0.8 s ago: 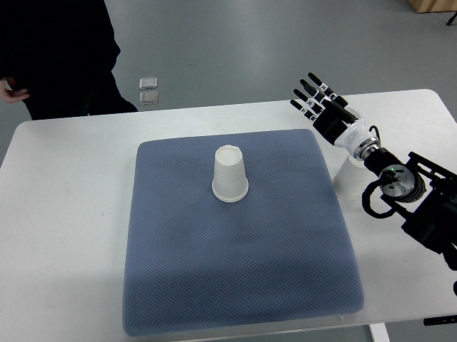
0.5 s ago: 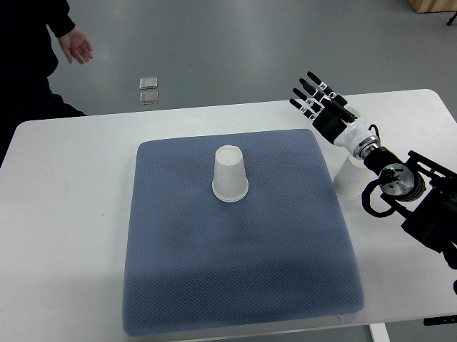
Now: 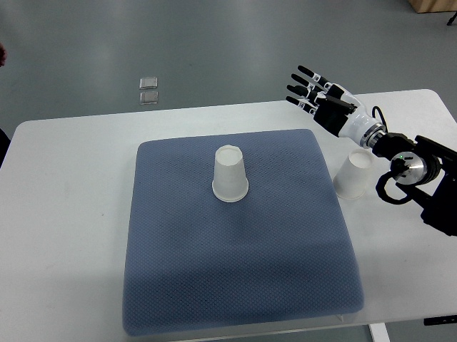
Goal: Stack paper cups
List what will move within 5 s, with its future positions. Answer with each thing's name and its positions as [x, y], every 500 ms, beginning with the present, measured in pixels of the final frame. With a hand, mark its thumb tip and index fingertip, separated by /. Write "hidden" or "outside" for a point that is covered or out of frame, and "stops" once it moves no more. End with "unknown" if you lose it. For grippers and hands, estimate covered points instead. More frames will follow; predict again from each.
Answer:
white paper cup: [353, 175] [353, 175] [353, 175] [353, 175] [353, 175] [353, 175] [353, 175] [353, 175] [351, 173] [351, 167] [340, 120]
right robot hand: [316, 100]/[298, 68] [323, 147]/[294, 110] [377, 121]/[326, 91] [391, 100]/[338, 66] [384, 129]/[342, 96] [378, 158]/[346, 126] [372, 181]/[350, 150] [370, 180]/[351, 151] [360, 177]/[342, 154] [358, 169]/[345, 148] [350, 120]/[331, 99]

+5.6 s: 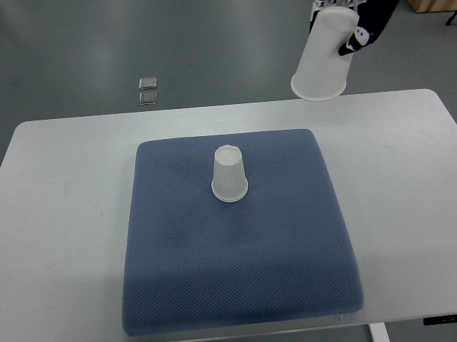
white paper cup: [324, 55] [230, 98] [229, 118] [229, 129] [226, 135] [227, 141] [223, 148] [228, 160] [230, 168] stops
right robot hand: [340, 53]/[311, 31] [237, 98]/[211, 69] [235, 118]/[212, 92] [235, 130]/[215, 104] [233, 136]/[213, 110] [233, 142]/[214, 116] [230, 149]/[211, 123] [232, 157]/[209, 129] [236, 139]/[210, 108] [231, 50]/[223, 13] [293, 27]/[286, 1]

